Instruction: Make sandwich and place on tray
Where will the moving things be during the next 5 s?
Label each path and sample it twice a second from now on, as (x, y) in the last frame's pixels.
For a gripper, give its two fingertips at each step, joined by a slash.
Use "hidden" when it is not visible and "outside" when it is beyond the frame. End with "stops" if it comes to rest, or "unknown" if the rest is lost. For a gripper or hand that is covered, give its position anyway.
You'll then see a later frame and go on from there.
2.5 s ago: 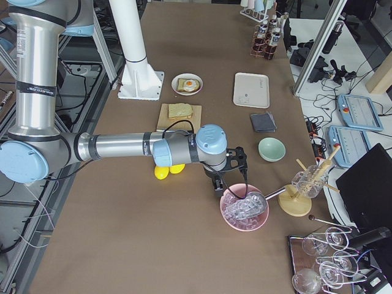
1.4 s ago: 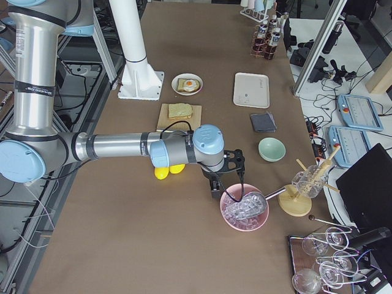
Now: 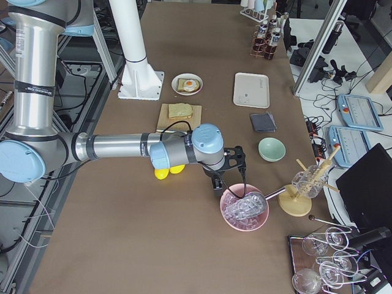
robot's left gripper: outside outside outside outside outside outside outside outside (220, 3)/(220, 6) (220, 17)/(221, 19) (217, 27)/(219, 30)
robot's right gripper: (216, 170)/(219, 191) (215, 173)/(218, 195) (214, 175)/(216, 196) (212, 176)/(214, 197) (212, 176)/(214, 197) (212, 175)/(214, 196) (212, 175)/(214, 196) (212, 171)/(215, 193) (214, 152)/(217, 172) (212, 135)/(212, 154) (207, 118)/(206, 135)

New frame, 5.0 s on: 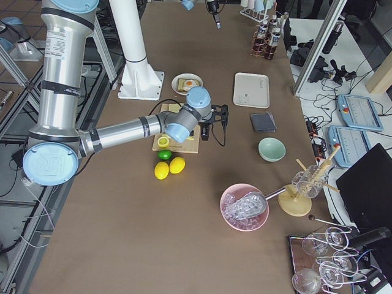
robot's left gripper: (218, 27)/(219, 29) (216, 33)/(217, 35) (215, 35)/(216, 37) stops
robot's right gripper: (207, 120)/(206, 137) (200, 109)/(199, 125) (190, 104)/(189, 119) (182, 105)/(181, 119) (180, 110)/(179, 123) (180, 111)/(180, 122) (184, 111)/(183, 118) (183, 115)/(183, 115) (183, 114)/(183, 116) stops

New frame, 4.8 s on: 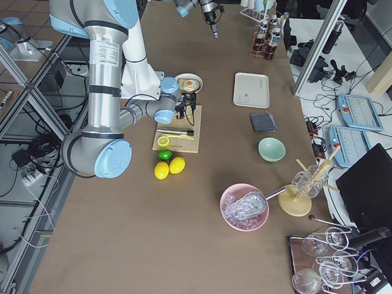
plain bread slice: (180, 111) (180, 111) (180, 111) (181, 109) (184, 99) (187, 90) (189, 84) stops
robot's right gripper: (183, 112)/(183, 117) (183, 111)/(183, 119) (181, 113)/(181, 119) (181, 114)/(181, 116) (184, 105)/(184, 106) (190, 91)/(190, 92) (189, 83)/(189, 84) (188, 85)/(188, 86) (188, 87)/(188, 88) (190, 79)/(189, 89) (198, 71)/(197, 85)

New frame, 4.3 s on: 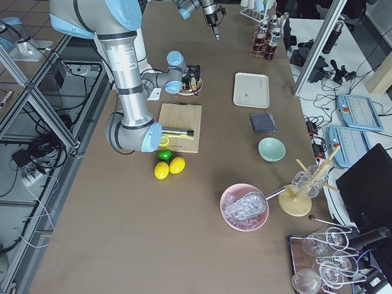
plain bread slice: (189, 83) (189, 83) (189, 83) hidden hidden hidden hidden hidden hidden hidden (224, 67)
round white plate: (187, 84) (187, 84) (187, 84) (187, 84) (187, 84) (187, 84) (187, 84) (187, 84) (195, 81) (208, 76) (223, 72)
bread slice with fried egg: (188, 85) hidden hidden hidden hidden hidden hidden hidden hidden hidden (224, 72)
robot's left gripper: (217, 38)/(218, 41) (217, 39)/(218, 41) (209, 50)/(211, 52) (199, 64)/(201, 66) (195, 68)/(197, 72) (193, 70)/(195, 73) (188, 73)/(189, 76) (188, 76)/(188, 76) (189, 75)/(189, 75) (196, 70)/(196, 70) (216, 63)/(217, 64)
robot's right gripper: (189, 82)/(189, 89) (194, 73)/(193, 86) (206, 72)/(204, 86) (214, 76)/(211, 91) (217, 80)/(214, 95) (218, 81)/(215, 96) (218, 81)/(215, 96) (218, 82)/(215, 96) (219, 82)/(216, 96) (218, 82)/(215, 97) (211, 84)/(207, 99)

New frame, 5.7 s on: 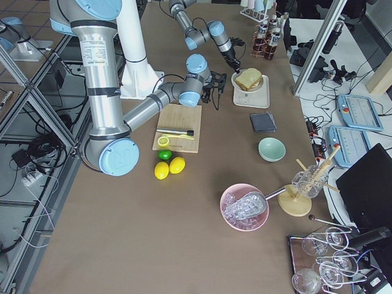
plain bread slice: (248, 78) (250, 80) (252, 83) stops
robot's left gripper: (237, 73)/(237, 73) (242, 77)/(242, 77) (243, 78)/(245, 79) (237, 66)/(244, 69) (227, 48)/(234, 52) (221, 37)/(225, 42) (224, 24)/(227, 29) (227, 4)/(229, 9) outside/(225, 1) outside/(220, 2) (214, 1)/(213, 5)
robot's right gripper: (213, 85)/(209, 101) (215, 82)/(211, 98) (216, 82)/(212, 98) (216, 82)/(212, 97) (216, 82)/(212, 97) (222, 83)/(218, 99) (225, 104)/(222, 122) (221, 135)/(220, 155) (208, 165)/(209, 186) (197, 192)/(199, 214) (195, 177)/(195, 199)

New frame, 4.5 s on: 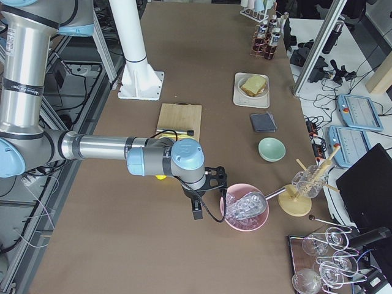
robot's left gripper: outside/(220, 2) (214, 1)/(213, 5) outside/(209, 1) outside outside outside stops
robot's right gripper: (197, 192)/(199, 214) (195, 177)/(195, 199) (197, 171)/(198, 193) (197, 172)/(198, 194) (204, 174)/(205, 196) (211, 176)/(211, 198) (210, 177)/(210, 199) (202, 184)/(203, 206) stops

